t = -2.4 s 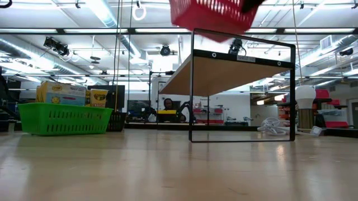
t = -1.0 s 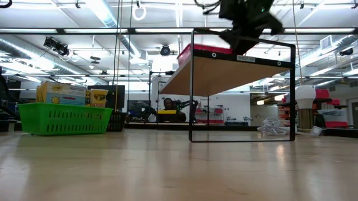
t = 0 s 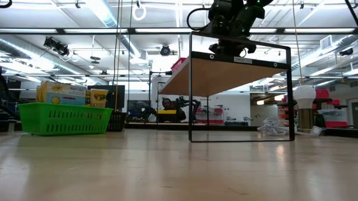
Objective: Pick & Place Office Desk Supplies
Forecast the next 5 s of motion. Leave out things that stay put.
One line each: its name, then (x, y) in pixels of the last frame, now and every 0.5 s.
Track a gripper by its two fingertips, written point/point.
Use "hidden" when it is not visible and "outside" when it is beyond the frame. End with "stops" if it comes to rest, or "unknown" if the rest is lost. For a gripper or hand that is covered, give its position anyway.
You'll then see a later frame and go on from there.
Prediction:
red plastic basket: (195, 70) (193, 70) (193, 70) (193, 70) (191, 71) (187, 73) (185, 74) (184, 74) stops
robot's left gripper: outside outside outside outside outside outside outside outside outside outside (101, 15)/(90, 7)
robot's right gripper: (217, 72)/(215, 72) (214, 71)/(211, 70) (208, 53)/(205, 51) (205, 61)/(205, 61) (198, 71)/(198, 71) (193, 68)/(193, 68) (192, 72)/(192, 72) (189, 73)/(189, 73) (187, 74)/(187, 74) (182, 64)/(182, 64) outside

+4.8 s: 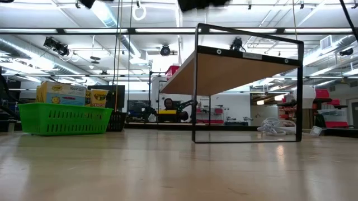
robot's left gripper: outside (107, 39)/(99, 34) (128, 63)/(128, 60) (128, 95)/(130, 95) (128, 113)/(133, 114) (128, 107)/(134, 109) (122, 107)/(127, 109) (114, 105)/(117, 108) (124, 89)/(126, 90) (128, 97)/(129, 97) (116, 113)/(116, 116)
robot's right gripper: (181, 13)/(179, 13) outside outside (274, 2)/(261, 9) (279, 10)/(261, 17) (281, 9)/(262, 16) (284, 7)/(264, 15) (282, 5)/(263, 13) (280, 5)/(261, 12) stops

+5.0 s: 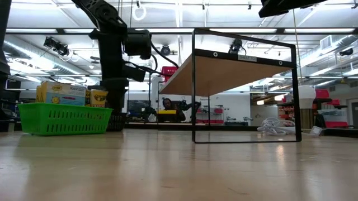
black plastic basket: (109, 121) (109, 121) (109, 121) (108, 121) (107, 121) (106, 120) (108, 101) (110, 82) (112, 63) (128, 45) (156, 34)
robot's left gripper: (116, 113)/(116, 116) (118, 112)/(118, 114) (120, 106)/(122, 109) (117, 116)/(119, 118) (114, 120)/(115, 122) (113, 119)/(113, 119) (122, 102)/(122, 103) (120, 82)/(120, 83) (116, 58)/(116, 58) (119, 38)/(118, 38) (142, 26)/(141, 26)
robot's right gripper: (280, 5)/(260, 12) (278, 3)/(260, 10) outside/(258, 7) outside/(258, 7) outside/(256, 5) outside/(256, 5) outside/(256, 5) outside/(256, 5) outside/(255, 1) outside outside

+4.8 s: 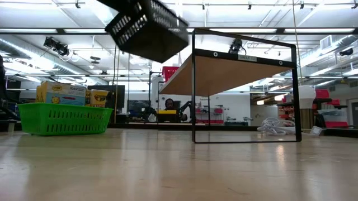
black plastic basket: (148, 31) (169, 38) (184, 47) (189, 56) (190, 60) (190, 63) (193, 64) (195, 65) (196, 66) (195, 66) (192, 66)
robot's left gripper: (137, 20)/(136, 20) (155, 27)/(154, 27) (170, 34)/(169, 34) (176, 55)/(176, 55) (176, 59)/(175, 59) (180, 59)/(178, 60) (186, 51)/(181, 53) (183, 34)/(180, 36) outside outside outside
robot's right gripper: outside outside outside outside outside outside outside (269, 8)/(262, 13) (220, 37)/(220, 37) (196, 52)/(196, 52) (197, 47)/(197, 47)

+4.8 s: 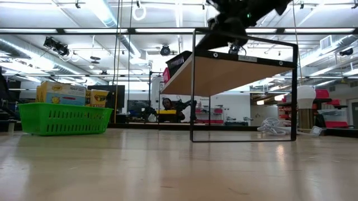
green basket with crayon boxes: (65, 118) (65, 118) (65, 118) (65, 118) (65, 118) (65, 118) (65, 118) (65, 118) (64, 118) (63, 118) (57, 116)
robot's left gripper: outside outside outside outside outside (52, 27)/(41, 25) (14, 88)/outside (32, 96)/(18, 101) (37, 107)/(24, 111) (39, 119)/(29, 122) (45, 118)/(45, 118)
robot's right gripper: (194, 51)/(194, 51) (200, 49)/(200, 49) (186, 64)/(186, 64) (185, 64)/(185, 64) (190, 62)/(190, 62) outside outside outside outside outside outside

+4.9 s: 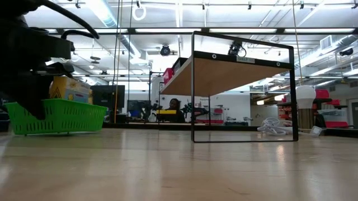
green basket with crayon boxes: (56, 116) (62, 115) (77, 101) (97, 77) (126, 40) (160, 40) (178, 33) (192, 30) (205, 40) (215, 46) (217, 47)
robot's left gripper: (44, 118)/(43, 119) (49, 117)/(49, 117) (61, 102)/(60, 103) (78, 86)/(78, 86) (107, 40)/(106, 40) (140, 40)/(139, 40) (153, 34)/(153, 35) (169, 28)/(169, 28) (182, 37)/(182, 37) (190, 47)/(189, 47) (194, 45)/(190, 47)
robot's right gripper: outside outside outside outside/(304, 1) (310, 2)/(305, 5) (311, 3)/(306, 6) (311, 7)/(306, 10) stops

